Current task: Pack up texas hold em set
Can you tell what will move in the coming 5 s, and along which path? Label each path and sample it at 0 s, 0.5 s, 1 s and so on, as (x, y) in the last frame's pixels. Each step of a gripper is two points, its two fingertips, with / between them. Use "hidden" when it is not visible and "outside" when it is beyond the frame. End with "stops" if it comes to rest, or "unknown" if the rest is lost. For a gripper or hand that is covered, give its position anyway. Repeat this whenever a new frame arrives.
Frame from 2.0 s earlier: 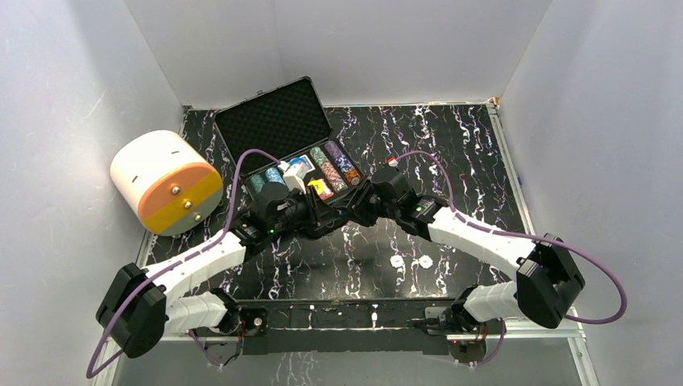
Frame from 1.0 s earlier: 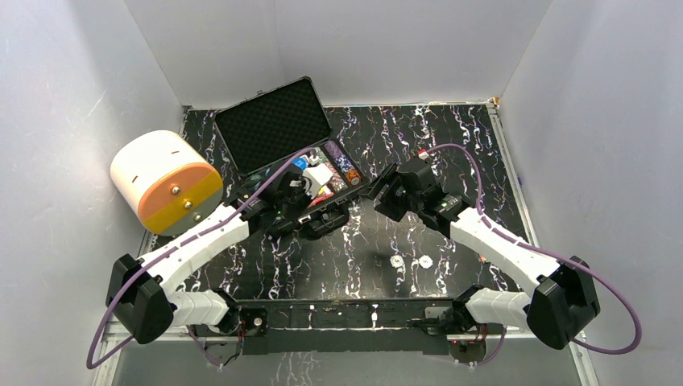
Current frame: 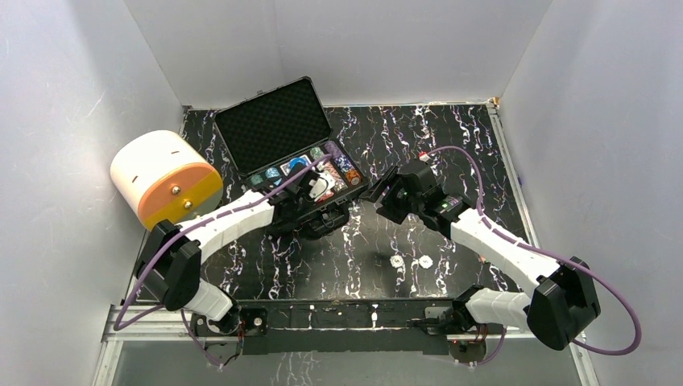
white poker chip: (425, 261) (425, 261) (425, 261) (425, 261) hidden hidden (400, 256) (398, 257) (395, 258) stops
robot's left gripper: (290, 207)/(294, 211) (285, 185)/(305, 198) (286, 186)/(315, 197) stops
robot's right gripper: (362, 195)/(377, 209) (378, 206)/(398, 219) (411, 240)/(435, 255) (419, 254)/(438, 269) (420, 255)/(433, 264) (415, 250)/(427, 257) (399, 249)/(412, 254) (392, 254)/(406, 258) (387, 255)/(406, 259) stops

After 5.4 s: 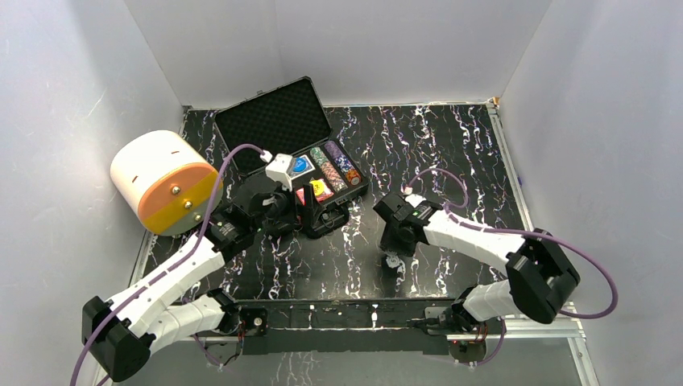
white poker chip: (391, 255) hidden (353, 224) (352, 221) (351, 219) hidden hidden hidden hidden hidden hidden
robot's left gripper: (296, 200)/(323, 207) (311, 219)/(334, 222) (339, 229)/(348, 228) (346, 225)/(348, 225) (343, 220)/(343, 220) (344, 181)/(344, 181) (347, 170)/(347, 170) (349, 171)/(349, 171) (353, 174)/(353, 174) (349, 170)/(349, 170) (347, 169)/(347, 169)
robot's right gripper: (385, 248)/(398, 253) (372, 234)/(385, 240) (346, 217)/(356, 226) (339, 214)/(348, 224) (338, 209)/(353, 224) (376, 189)/(394, 204) (383, 216)/(402, 230) stops

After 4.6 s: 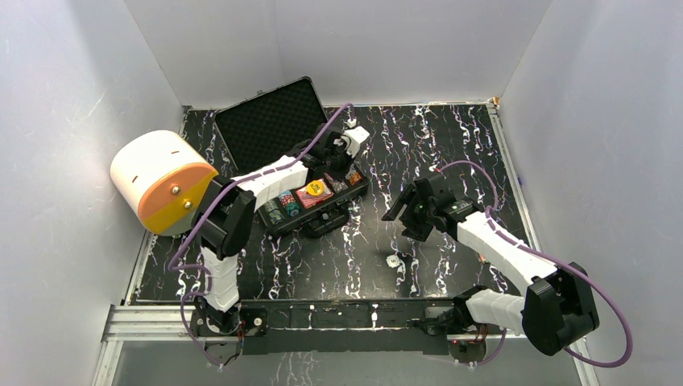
white poker chip: (393, 261) (393, 261) (393, 261) (393, 261) (393, 261) (393, 261) (393, 261) (392, 261) (389, 257) (386, 253) (381, 245)
robot's left gripper: (349, 171)/(349, 171) (348, 170)/(348, 170) (349, 168)/(349, 168) (350, 178)/(350, 178) (350, 175)/(351, 176) (352, 175)/(352, 175) (353, 176)/(353, 176) (352, 169)/(356, 172) (333, 146)/(357, 159) (319, 187)/(344, 195) (338, 232)/(358, 239)
robot's right gripper: (384, 217)/(402, 232) (383, 218)/(402, 232) (383, 218)/(402, 233) (383, 219)/(402, 233) (383, 221)/(402, 235) (383, 221)/(402, 235) (387, 228)/(406, 240) (388, 247)/(413, 254) (384, 257)/(404, 260) (386, 257)/(399, 260) (372, 228)/(383, 234)

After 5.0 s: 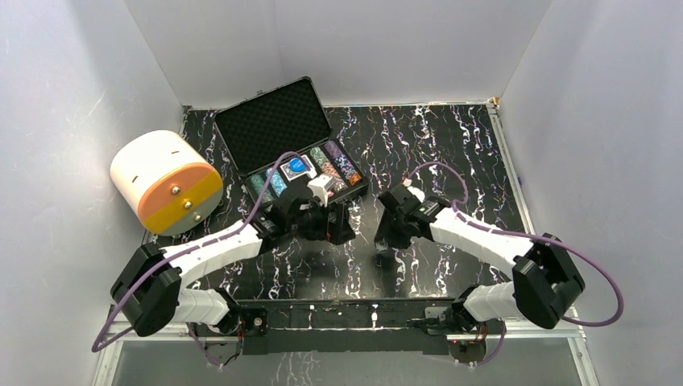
white poker chip: (381, 244) (374, 234) (368, 224) (362, 215) hidden hidden hidden hidden hidden hidden hidden
robot's left gripper: (333, 227)/(355, 235) (350, 224)/(362, 226) (358, 222)/(359, 222) (358, 212)/(358, 212) (350, 179)/(350, 179) (349, 175)/(349, 175) (348, 172)/(351, 176) (349, 170)/(349, 170) (353, 173)/(353, 173) (354, 173)/(354, 173) (352, 163)/(356, 166)
robot's right gripper: (376, 238)/(389, 243) (362, 216)/(371, 225) (358, 212)/(367, 221) (363, 204)/(379, 220) (387, 192)/(403, 208) (388, 197)/(403, 213) stops

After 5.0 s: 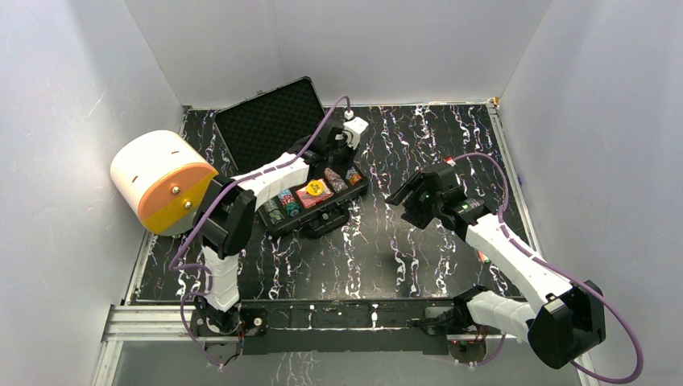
black poker case: (291, 158) (291, 158) (291, 158) (291, 158) (291, 158) (291, 158) (292, 157) (298, 162) (304, 174) (308, 183) (309, 185)
robot's left gripper: (351, 164)/(353, 165) (352, 169)/(352, 169) (349, 154)/(355, 158) (258, 114)/(289, 119) (212, 128)/(227, 125) (217, 127)/(219, 126) (221, 126)/(221, 126) (235, 152)/(237, 151) (249, 182)/(268, 179) (279, 192)/(295, 194) (278, 193)/(289, 191)
robot's right gripper: (387, 199)/(402, 215) (387, 200)/(403, 216) (387, 201)/(403, 216) (386, 202)/(403, 216) (383, 203)/(400, 216) (384, 203)/(400, 216) (384, 203)/(401, 216) (383, 202)/(399, 215) (381, 202)/(398, 215) (367, 205)/(386, 214) (324, 216)/(345, 225)

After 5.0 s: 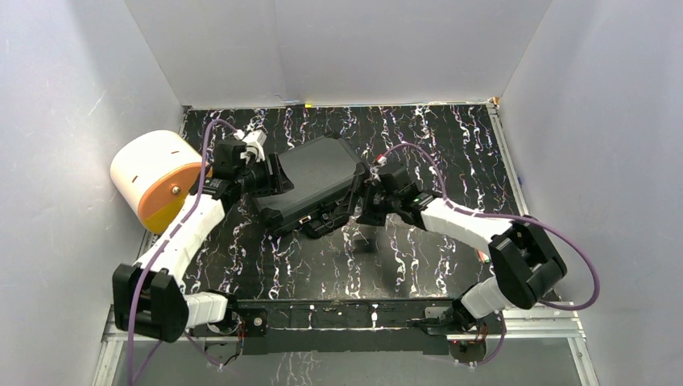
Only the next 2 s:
robot's left gripper: (280, 188)/(293, 186) (276, 198)/(284, 196) stops
robot's right gripper: (335, 212)/(356, 220) (321, 215)/(341, 224) (314, 215)/(333, 223) (309, 211)/(326, 218) (305, 206)/(323, 212)

